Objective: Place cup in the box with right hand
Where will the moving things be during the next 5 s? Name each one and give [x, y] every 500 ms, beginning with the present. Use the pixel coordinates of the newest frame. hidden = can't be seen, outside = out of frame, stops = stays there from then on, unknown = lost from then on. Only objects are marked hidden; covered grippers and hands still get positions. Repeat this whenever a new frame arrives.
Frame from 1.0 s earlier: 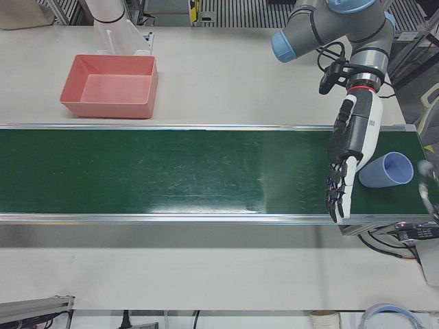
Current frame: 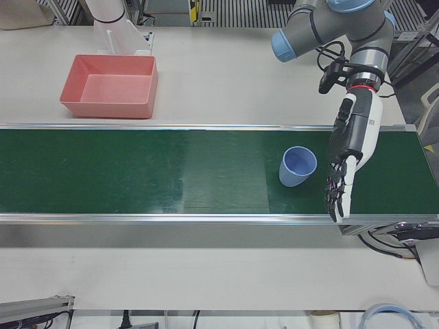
blue plastic cup: [298, 167] [252, 167] [204, 166] [150, 166] [98, 166] [58, 166] [19, 165] hidden hidden hidden hidden

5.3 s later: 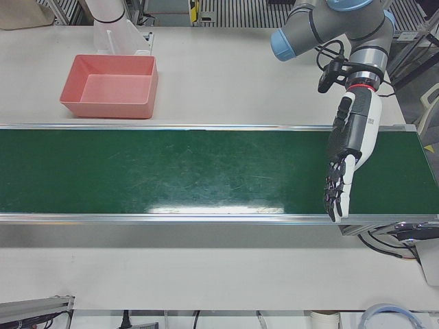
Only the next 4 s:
blue plastic cup: hidden hidden hidden [0, 78] [39, 82] [78, 87] [101, 88] [100, 84] [98, 81]

